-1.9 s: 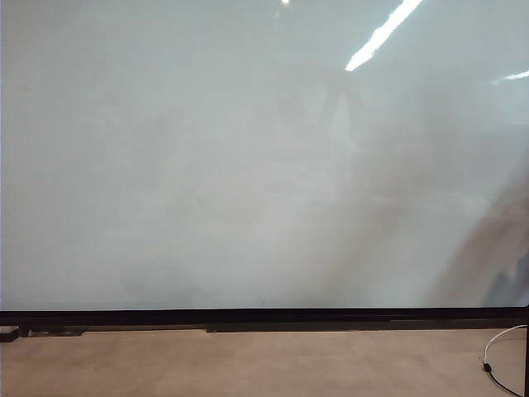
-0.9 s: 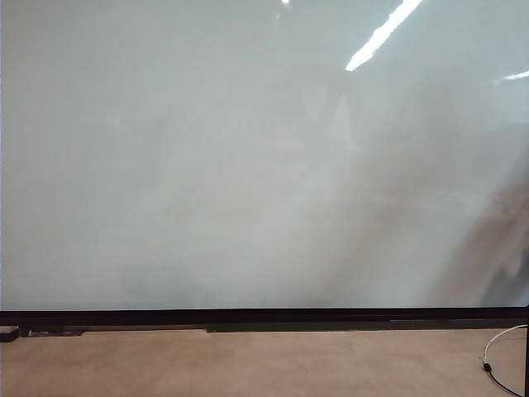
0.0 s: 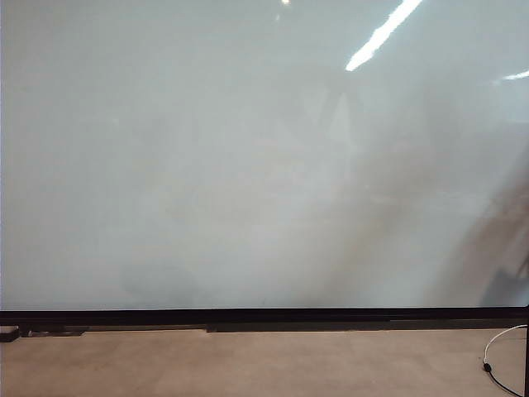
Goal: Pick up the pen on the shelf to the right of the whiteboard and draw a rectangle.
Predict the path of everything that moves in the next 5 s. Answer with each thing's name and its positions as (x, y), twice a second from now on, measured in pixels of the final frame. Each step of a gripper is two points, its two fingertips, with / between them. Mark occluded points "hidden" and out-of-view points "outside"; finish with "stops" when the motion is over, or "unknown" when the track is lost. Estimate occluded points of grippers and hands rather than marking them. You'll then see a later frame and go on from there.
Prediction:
white marker pen: hidden hidden hidden hidden hidden hidden hidden hidden hidden (412, 78) (355, 115)
robot's right gripper: outside outside outside outside outside outside outside outside outside (431, 62)/(437, 61) (353, 112)/(359, 111)

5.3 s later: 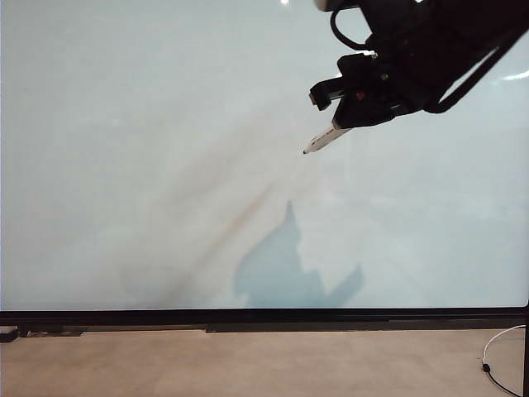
white marker pen: (331, 134) (319, 158) (303, 177) (297, 178) (299, 167) (298, 163) (298, 151) (300, 131) (303, 112) (303, 101) (308, 102)
robot's right gripper: (339, 122)/(345, 121) (331, 135)/(336, 132) (307, 167)/(310, 164) (298, 168)/(301, 164) (303, 156)/(306, 152) (302, 152)/(305, 148) (301, 138)/(304, 135) (295, 118)/(298, 115) (300, 96)/(303, 92) (298, 84)/(302, 81) (297, 76)/(301, 72)

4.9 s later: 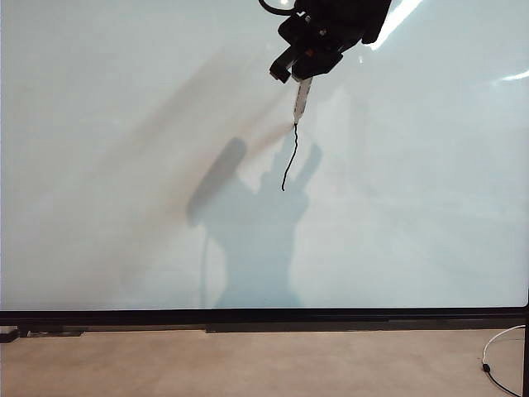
white marker pen: (303, 93) (329, 144) (364, 149) (321, 116) (313, 99) (326, 113) (342, 114) stops
robot's right gripper: (298, 75)/(302, 72) (315, 127)/(319, 123) (363, 134)/(367, 131) (322, 98)/(327, 97) (325, 81)/(330, 83) (338, 100)/(342, 102) (352, 102)/(355, 104) (356, 98)/(360, 100) (355, 101)/(359, 103) stops

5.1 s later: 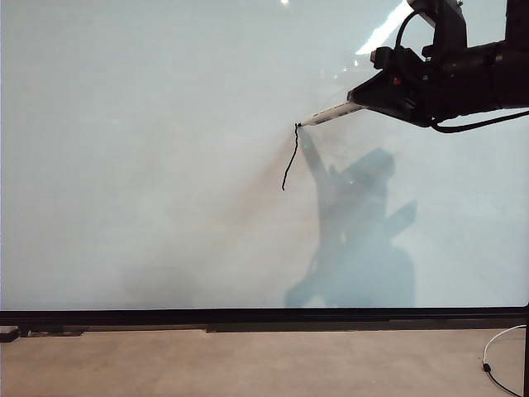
white marker pen: (341, 110) (344, 110) (354, 110) (364, 107) (388, 105) (399, 107) (400, 107) (401, 105) (379, 109) (332, 161) (317, 166)
robot's right gripper: (352, 99)/(356, 101) (357, 99)/(360, 101) (367, 99)/(370, 101) (376, 95)/(379, 97) (402, 93)/(406, 94) (413, 95)/(417, 96) (415, 95)/(419, 97) (417, 93)/(421, 95) (396, 94)/(400, 96) (341, 150)/(345, 152) (325, 154)/(329, 156)

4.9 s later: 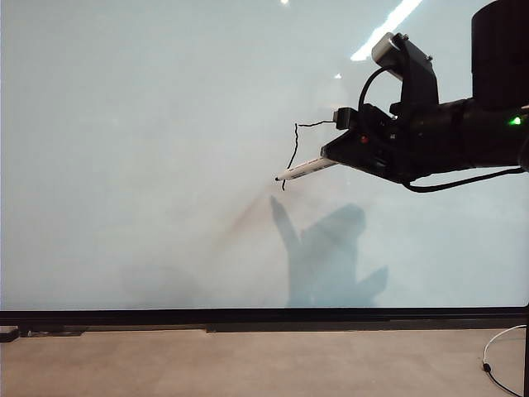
white marker pen: (316, 165) (325, 169) (323, 172) (332, 173) (360, 172) (392, 167) (401, 161) (398, 148) (401, 155) (394, 153) (385, 156)
robot's right gripper: (326, 154)/(330, 156) (334, 157)/(338, 159) (332, 163)/(336, 164) (337, 162)/(341, 164) (369, 159)/(373, 160) (405, 155)/(409, 157) (411, 153)/(415, 154) (411, 123)/(416, 123) (403, 133)/(407, 131) (396, 136)/(400, 135) (388, 140)/(392, 138)

